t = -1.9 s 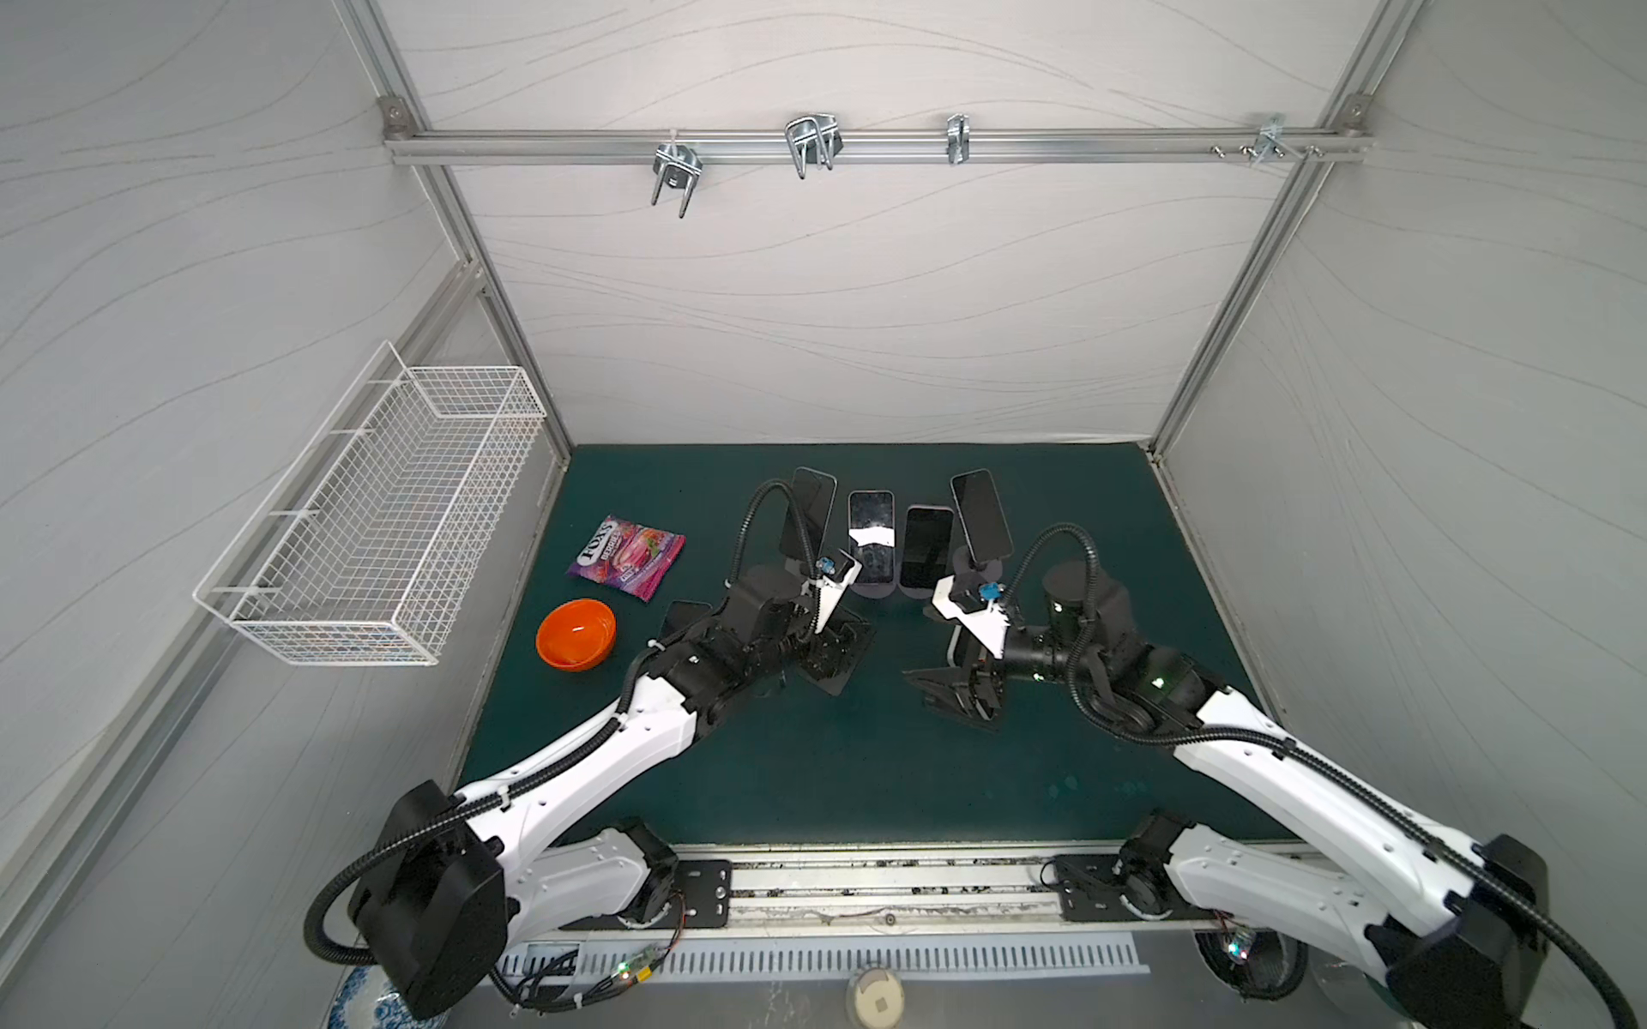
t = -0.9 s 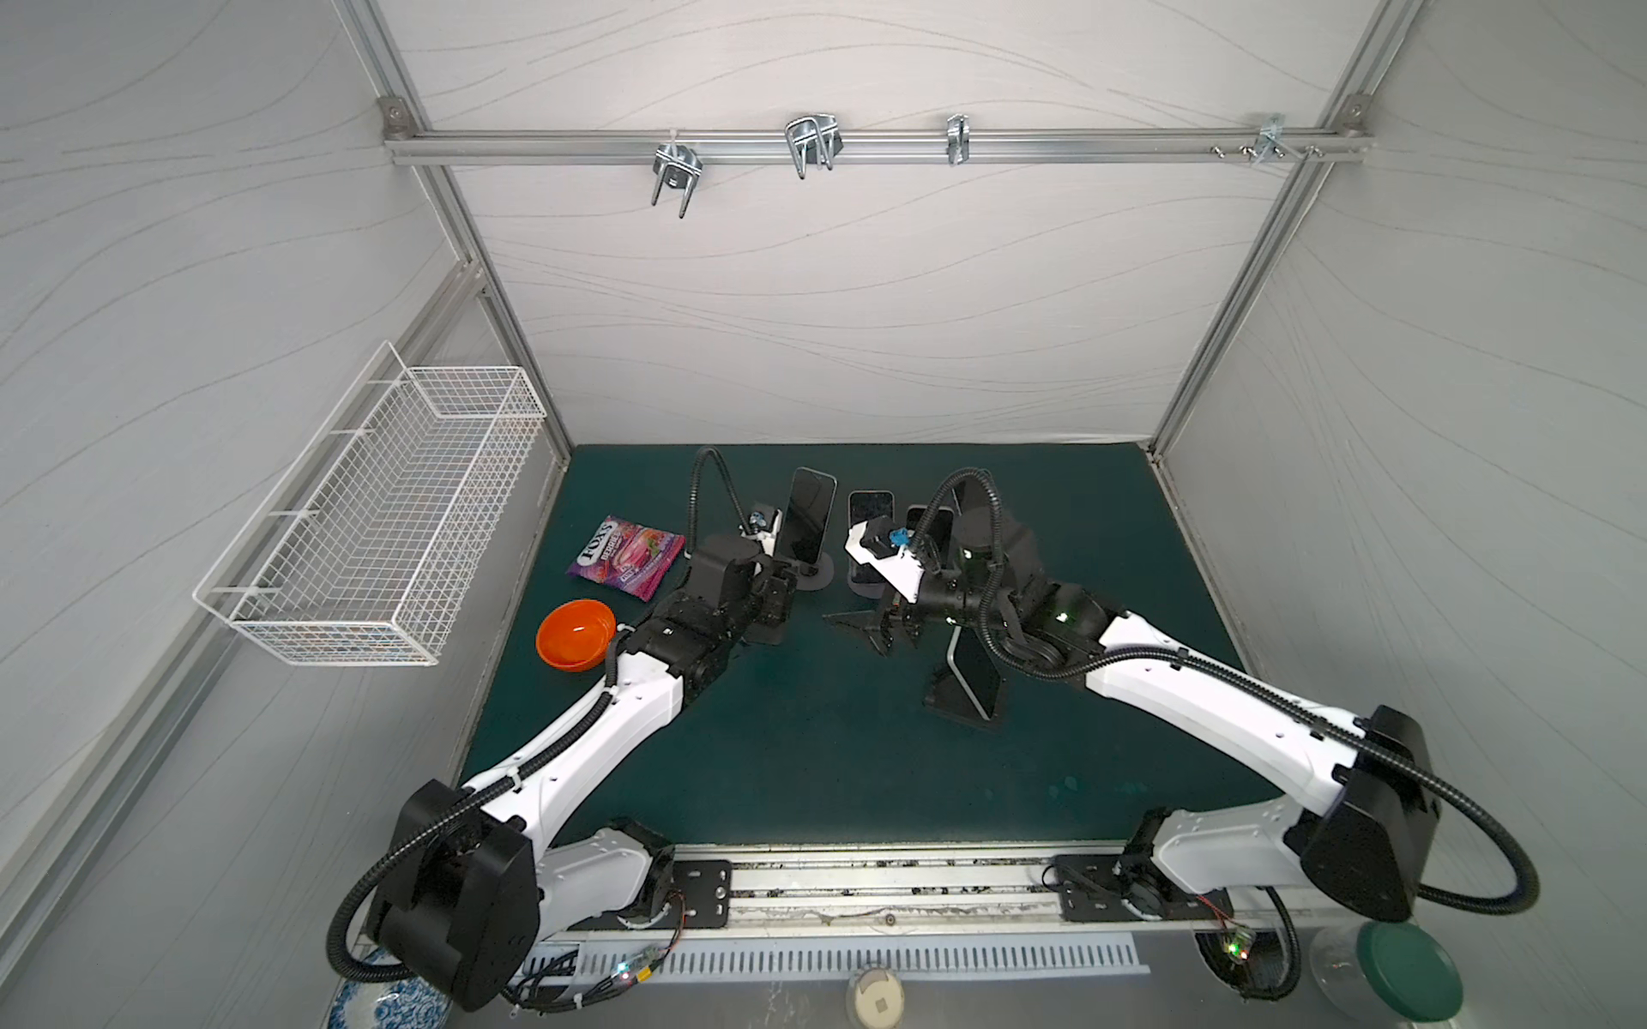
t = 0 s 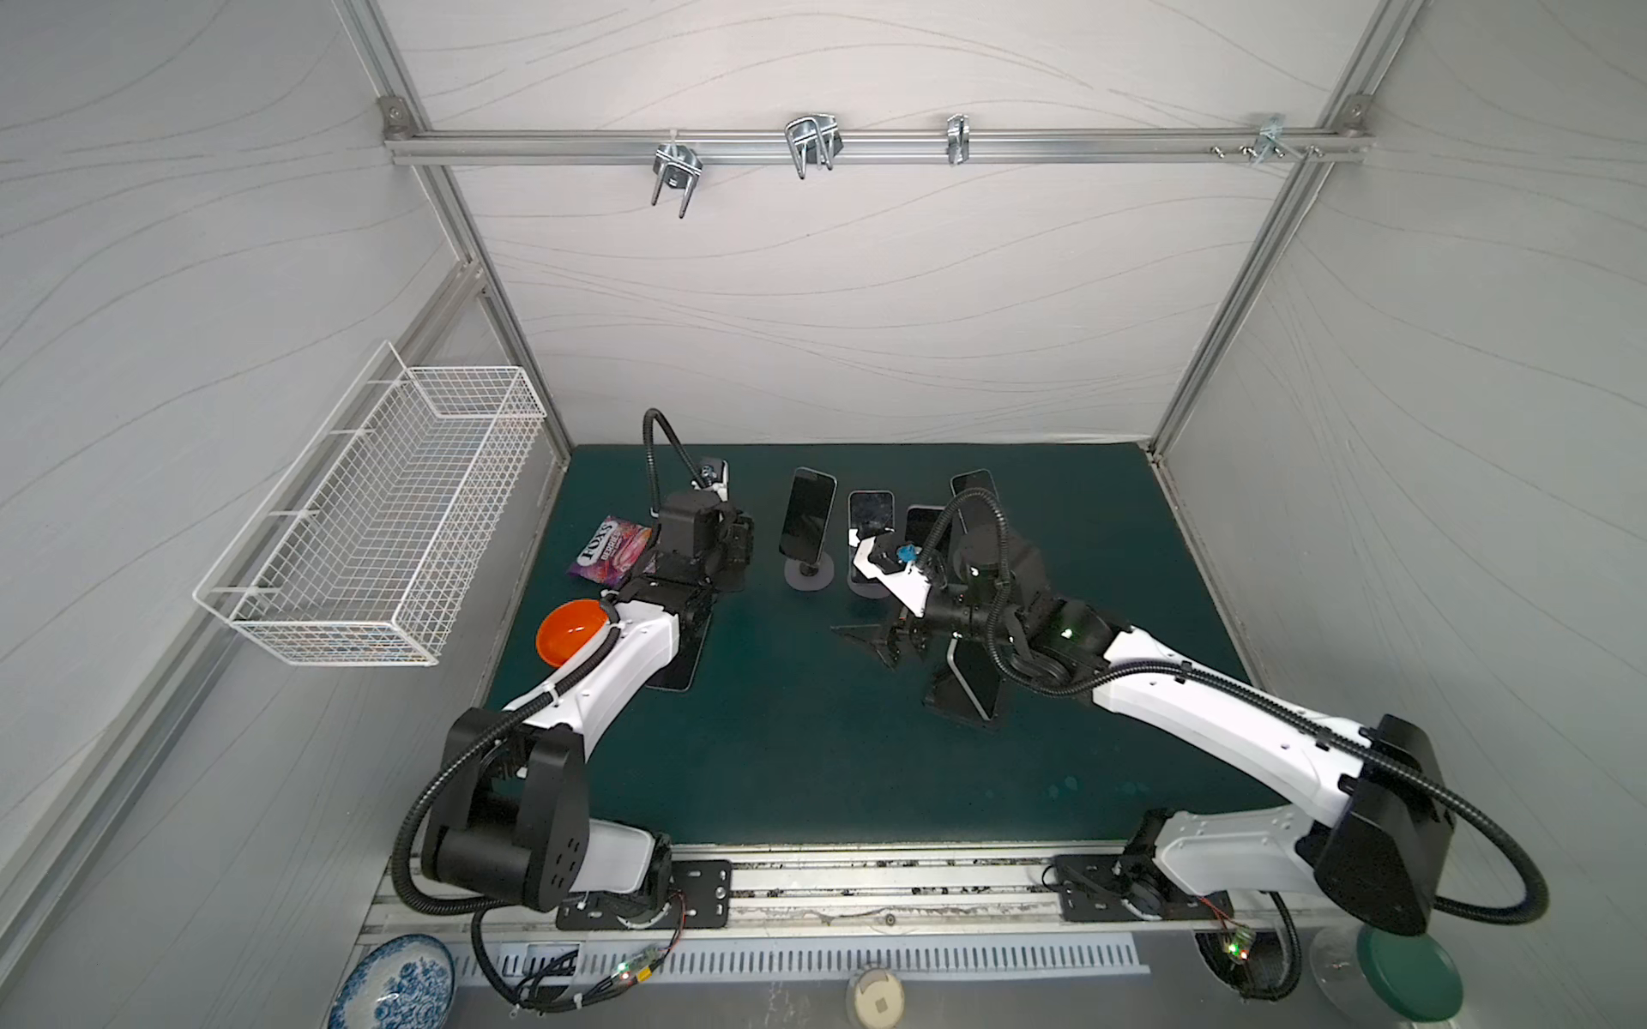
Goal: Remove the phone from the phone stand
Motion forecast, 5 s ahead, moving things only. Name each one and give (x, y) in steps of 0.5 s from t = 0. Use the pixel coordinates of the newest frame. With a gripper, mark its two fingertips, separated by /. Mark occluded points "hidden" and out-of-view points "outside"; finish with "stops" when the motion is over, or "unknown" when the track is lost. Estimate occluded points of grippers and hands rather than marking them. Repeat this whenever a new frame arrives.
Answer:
left gripper: (744, 533)/(728, 540) (736, 517)/(721, 522) (736, 516)/(719, 521) (736, 515)/(718, 520) (742, 509)/(714, 514) (748, 488)/(709, 493) (751, 453)/(721, 464) (797, 527)/(777, 546) (858, 653)/(832, 678) (884, 687)/(856, 707) (898, 691)/(868, 709)
right gripper: (834, 630)/(870, 648) (826, 641)/(865, 659) (816, 628)/(854, 646) (805, 615)/(844, 633) (807, 610)/(843, 630) (816, 608)/(854, 628) (865, 603)/(898, 628) (939, 638)/(970, 669) (988, 701)/(1025, 729) (994, 723)/(1034, 745) (995, 705)/(1022, 725)

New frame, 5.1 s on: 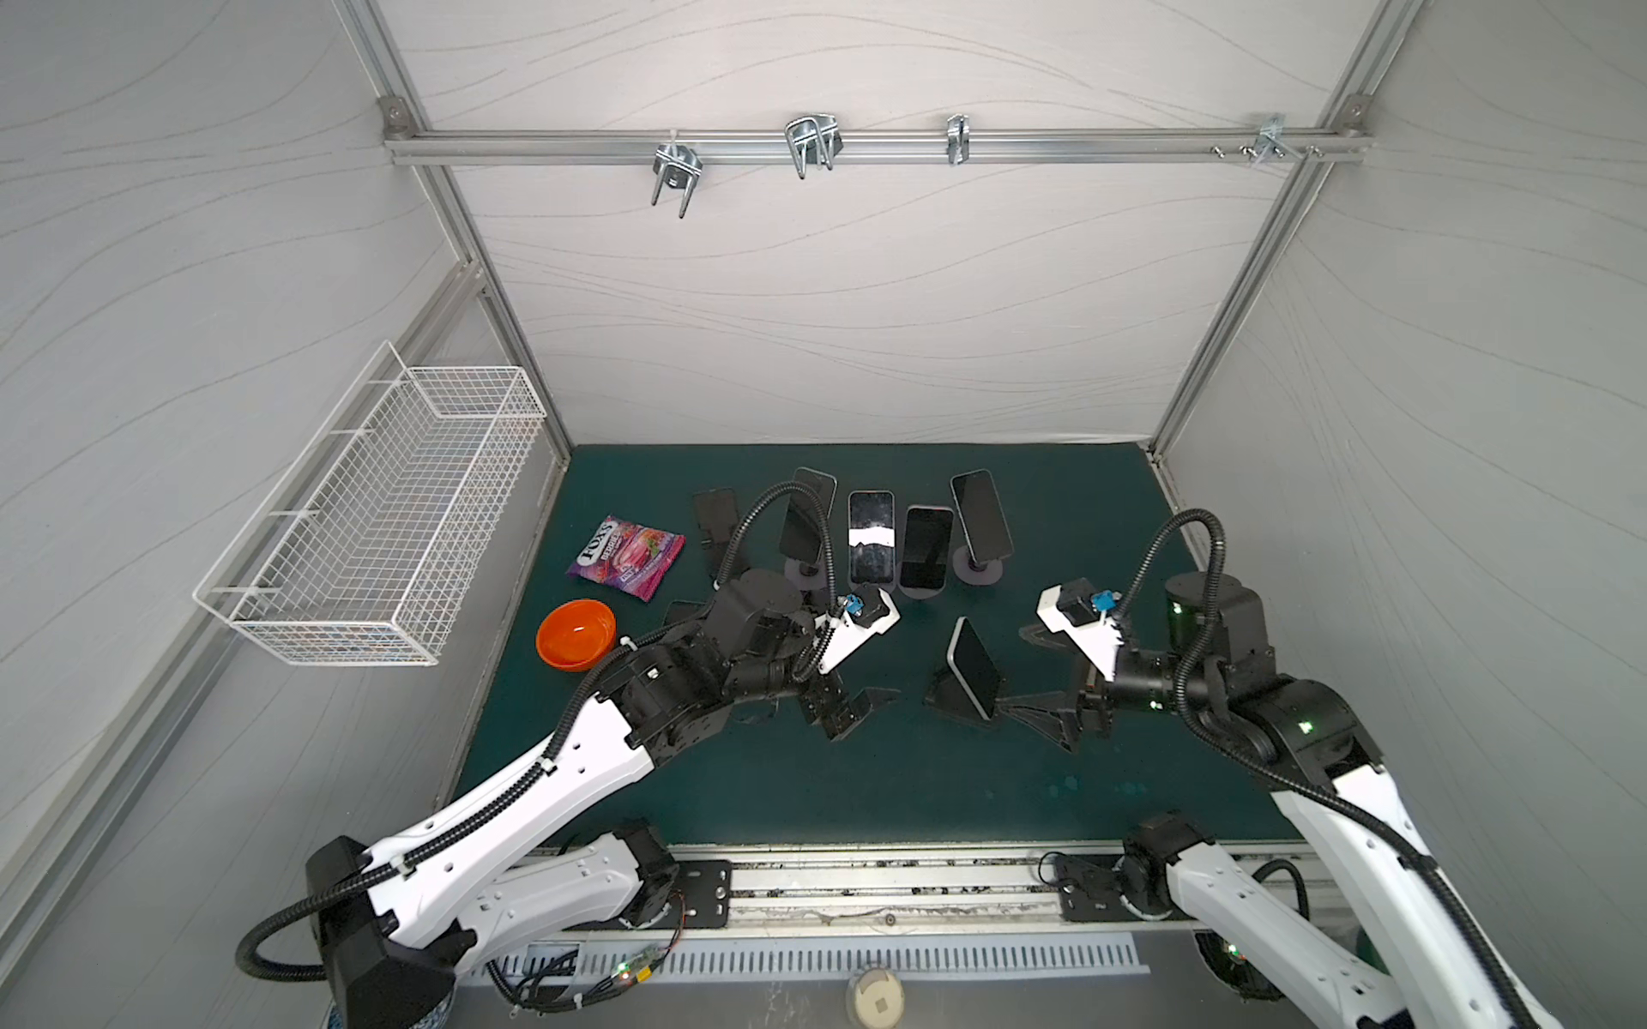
right gripper: (996, 700)/(1019, 720) (985, 693)/(1008, 715) (975, 687)/(998, 710) (960, 683)/(984, 707) (946, 680)/(971, 706) (949, 675)/(972, 701) (952, 670)/(975, 694) (955, 666)/(978, 689) (957, 666)/(980, 684) (963, 664)/(986, 682) (974, 649)/(1000, 667)

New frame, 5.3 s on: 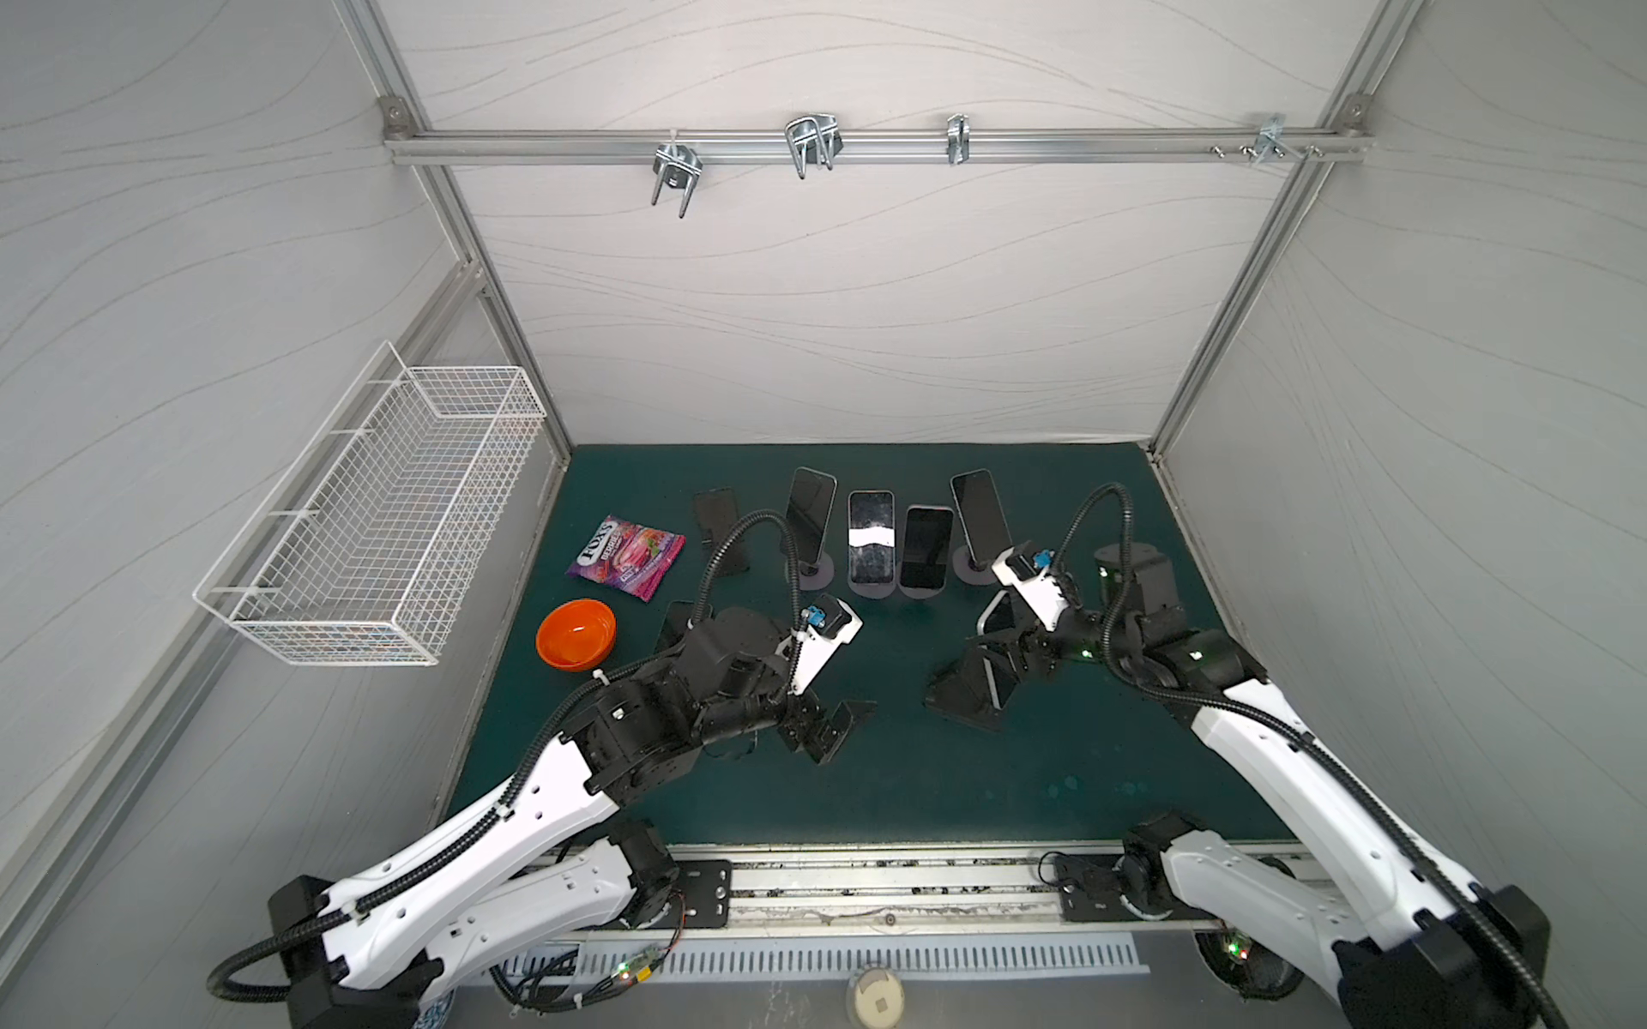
black phone with silver edge: (1001, 651) (1053, 637) (1069, 656) (1077, 664) (1086, 671) (1091, 680) (1089, 687) (1086, 691) stops
right gripper: (980, 641)/(1009, 659) (1026, 615)/(1067, 630) (1039, 626)/(1089, 637) (1046, 632)/(1098, 642) (1055, 632)/(1109, 643) (1060, 633)/(1118, 646) (1057, 641)/(1117, 654) (1053, 646)/(1114, 657) stops

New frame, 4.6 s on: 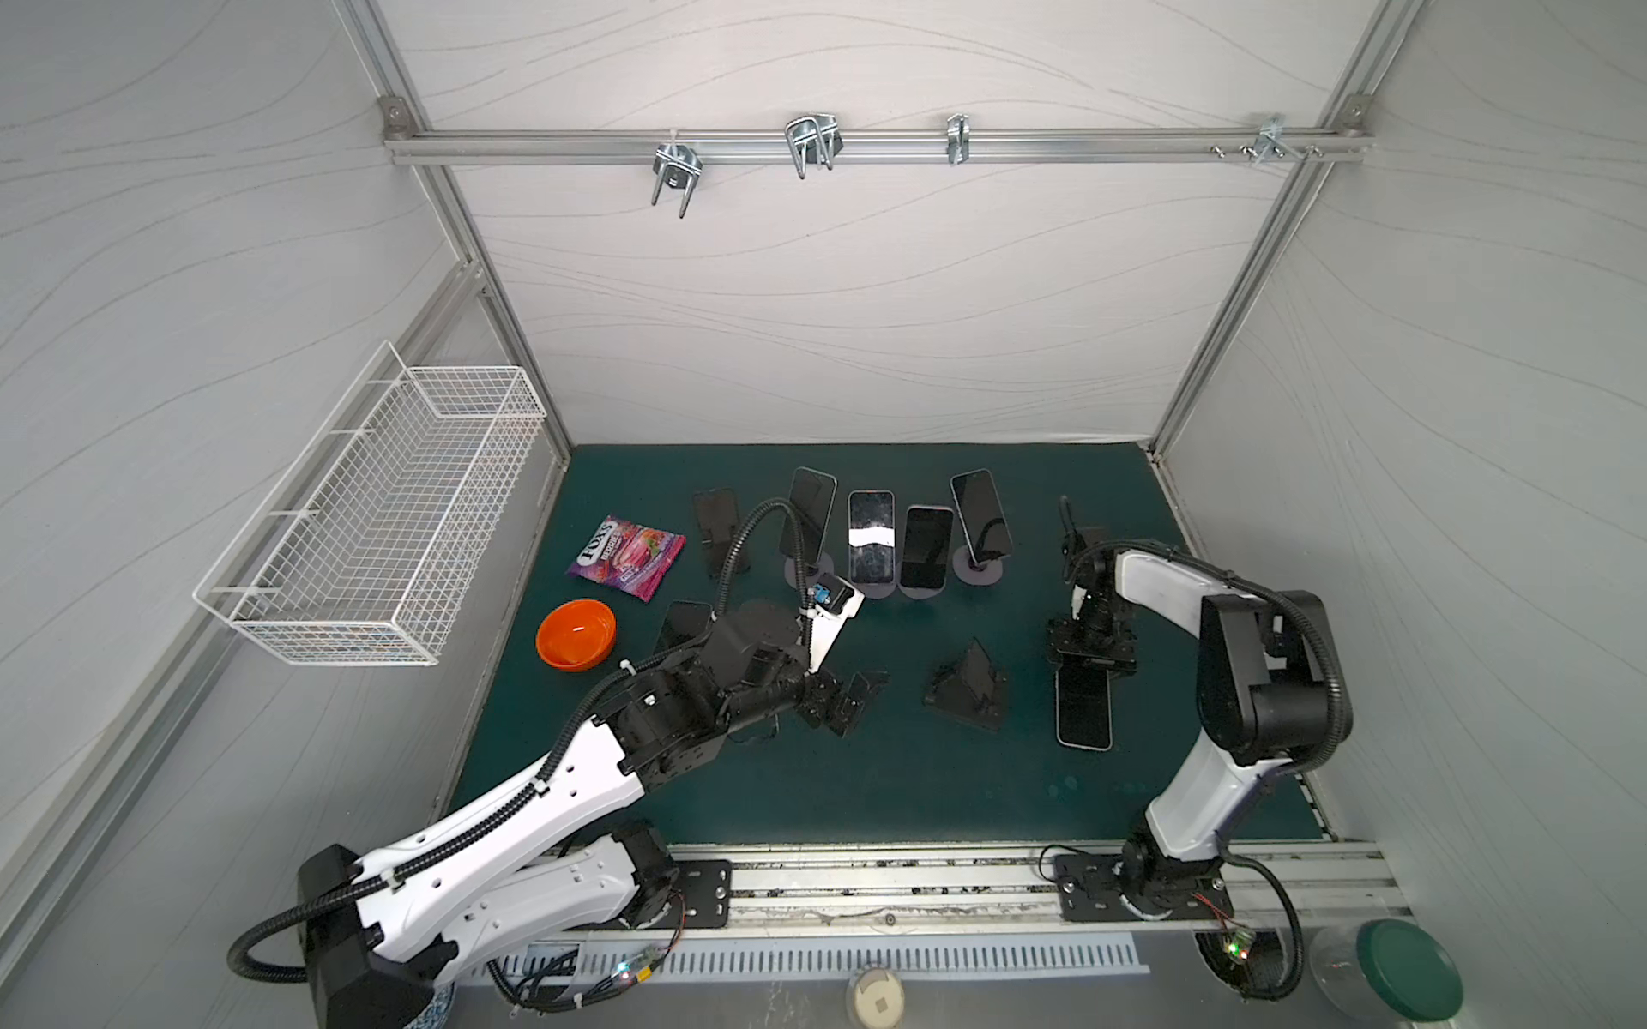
left gripper: (883, 674)/(854, 705) (879, 672)/(853, 705) (881, 668)/(855, 701) (887, 662)/(861, 693) (898, 660)/(875, 691) (902, 658)/(879, 689) (900, 660)/(875, 691) (896, 666)/(868, 696) (889, 692)/(861, 715) (877, 724)/(846, 747) (871, 734)/(838, 757)
right gripper: (1050, 653)/(1114, 664) (1048, 653)/(1118, 665) (1046, 650)/(1123, 666) (1043, 642)/(1131, 666) (1046, 625)/(1132, 657) (1022, 622)/(1084, 648) (997, 648)/(1043, 674) (980, 687)/(1017, 717) (959, 712)/(997, 735) (942, 701)/(980, 720) (940, 687)/(974, 714)

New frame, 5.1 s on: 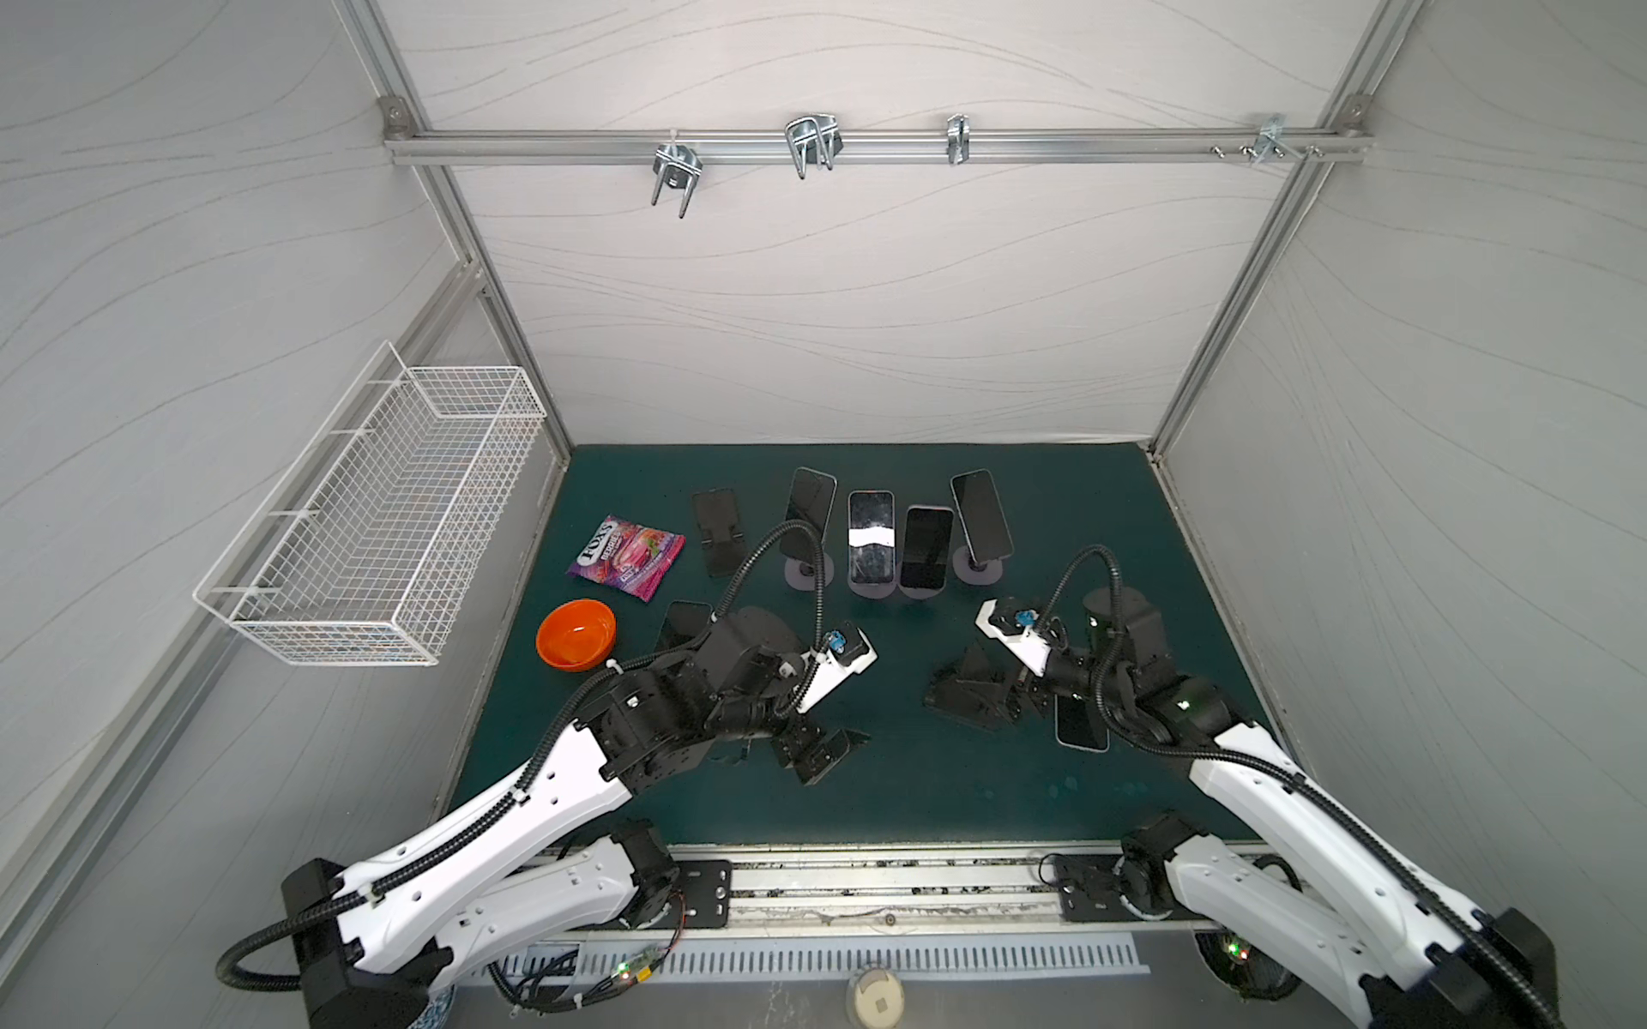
left gripper: (870, 736)/(836, 759) (875, 725)/(843, 750) (880, 715)/(849, 741) (884, 710)/(855, 736) (889, 708)/(859, 734) (887, 707)/(856, 733) stops

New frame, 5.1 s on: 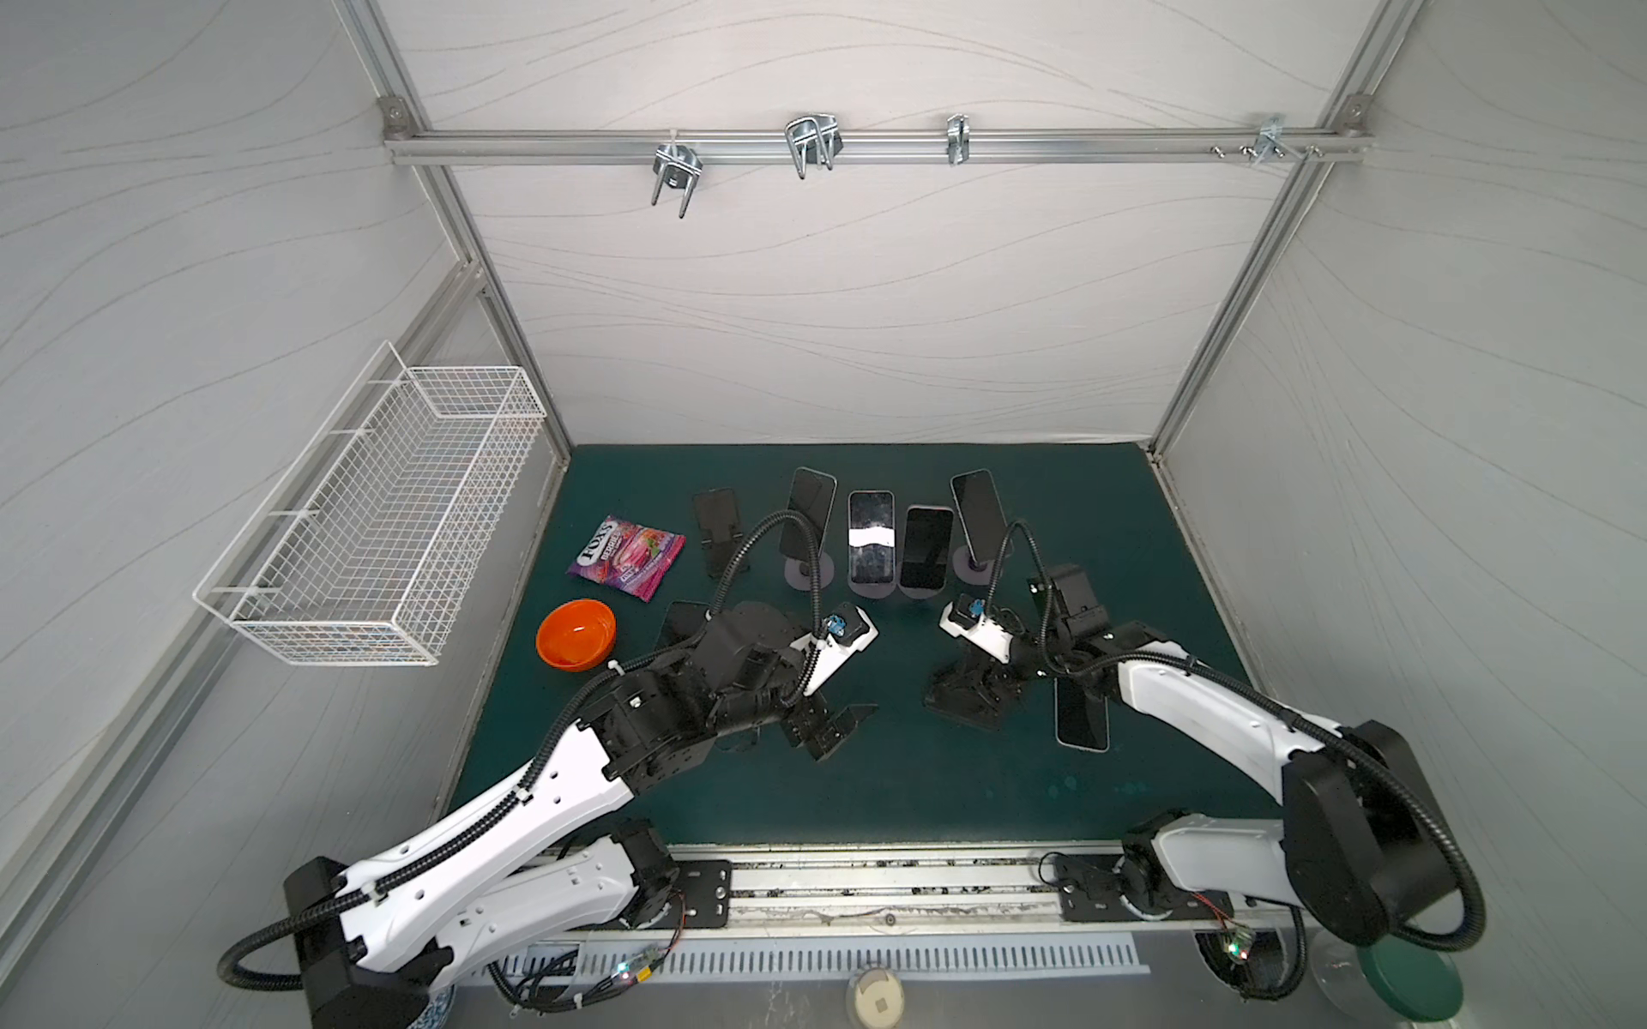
black folding phone stand: (965, 687) (965, 687) (965, 687) (967, 684) (971, 677) (986, 653) (1024, 620) (1055, 597) (1073, 574) (1092, 547) (1109, 535)
left gripper: (875, 705)/(847, 733) (870, 707)/(841, 736) (865, 707)/(836, 738) (861, 706)/(833, 737) (860, 701)/(832, 734) (871, 673)/(845, 708) (906, 633)/(883, 671) (911, 628)/(890, 664) (880, 612)/(865, 641) (852, 593)/(837, 626) (836, 579)/(823, 615)
right gripper: (952, 682)/(970, 700) (952, 682)/(970, 700) (952, 682)/(970, 700) (954, 678)/(972, 696) (958, 670)/(976, 688) (971, 645)/(989, 663) (1011, 610)/(1029, 628) (1042, 584)/(1060, 602) (1060, 561)/(1078, 579) (1079, 535)/(1097, 553) (1096, 522)/(1114, 540)

